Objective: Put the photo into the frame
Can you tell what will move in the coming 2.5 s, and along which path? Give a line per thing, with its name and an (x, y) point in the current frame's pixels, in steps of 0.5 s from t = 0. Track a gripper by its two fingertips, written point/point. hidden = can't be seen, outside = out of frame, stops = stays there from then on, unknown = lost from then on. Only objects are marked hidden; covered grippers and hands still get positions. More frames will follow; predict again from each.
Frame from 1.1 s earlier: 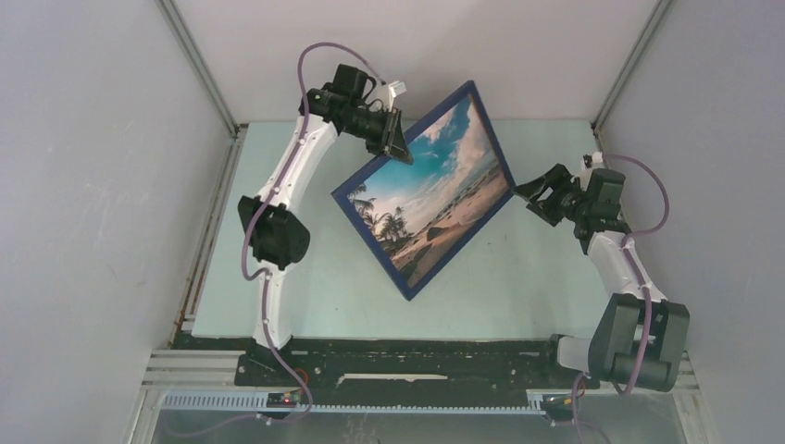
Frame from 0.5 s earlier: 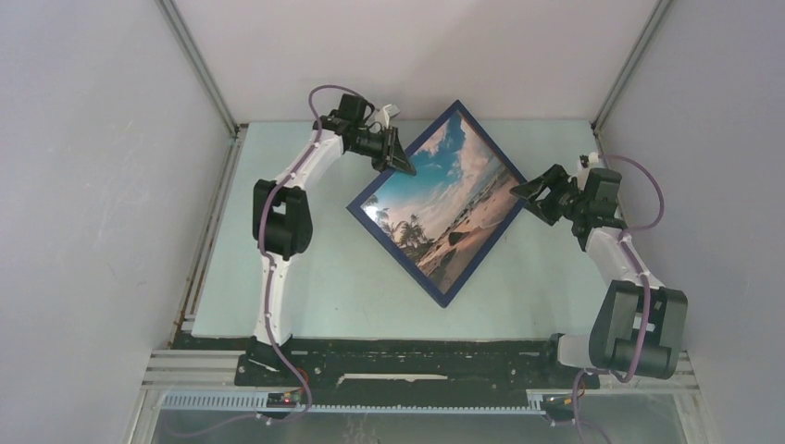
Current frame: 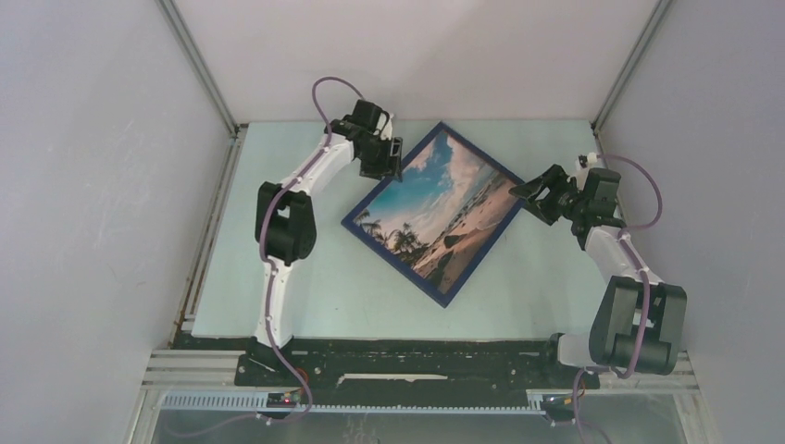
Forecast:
blue picture frame with beach photo: (440, 211) (440, 215) (440, 217) (436, 218) (412, 220) (391, 222)
robot's left gripper: (381, 178)/(400, 179) (336, 185)/(369, 175) (384, 269)/(393, 258) (387, 264)/(390, 260) (328, 242)/(337, 236) (284, 196)/(315, 182)
robot's right gripper: (512, 190)/(524, 204) (510, 193)/(523, 207) (510, 195)/(523, 209) (511, 195)/(524, 209) (512, 195)/(525, 209) (490, 191)/(511, 199)

